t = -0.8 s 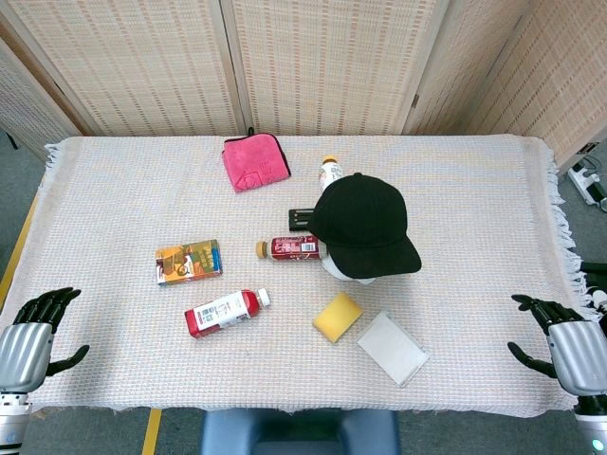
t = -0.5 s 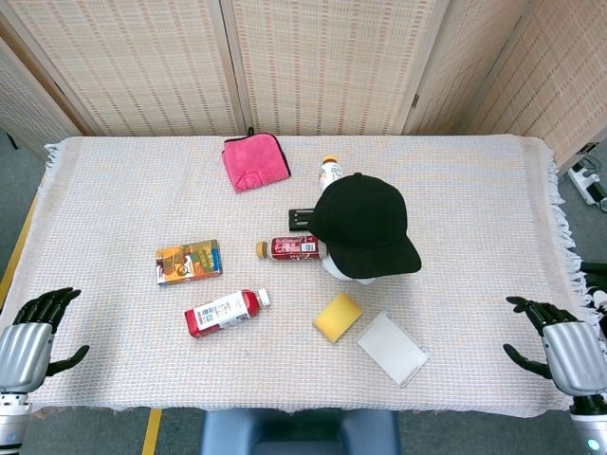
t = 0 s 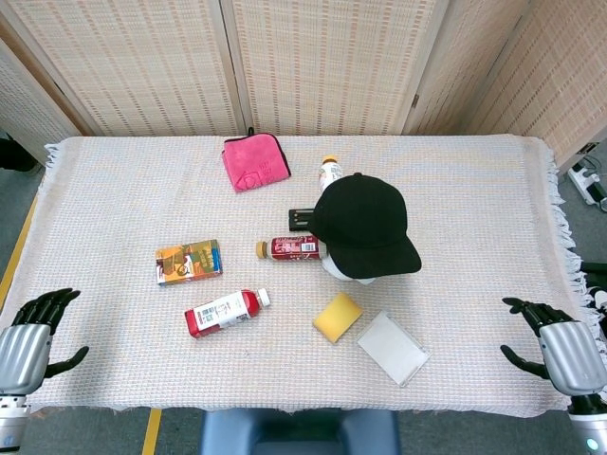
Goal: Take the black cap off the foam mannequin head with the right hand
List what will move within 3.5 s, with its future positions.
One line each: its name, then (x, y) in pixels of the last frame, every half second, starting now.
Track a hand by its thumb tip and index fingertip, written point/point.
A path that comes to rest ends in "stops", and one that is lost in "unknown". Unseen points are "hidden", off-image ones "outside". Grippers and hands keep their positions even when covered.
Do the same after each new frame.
black baseball cap: (364, 226) (364, 226) (364, 226) (364, 226) (360, 215) (369, 180) (428, 160) (452, 205)
left robot hand: (88, 348)/(80, 292) (93, 346)/(86, 290) (92, 344)/(86, 288) (87, 343)/(80, 287) (85, 342)/(77, 286) (88, 341)/(80, 286) (93, 340)/(87, 285) (96, 342)/(90, 286)
right robot hand: (501, 346)/(503, 300) (475, 328)/(473, 281) (420, 293)/(418, 246) (390, 274)/(388, 239) (383, 257)/(385, 234) (388, 224)/(392, 202) (441, 207)/(446, 184) (463, 242)/(466, 221)

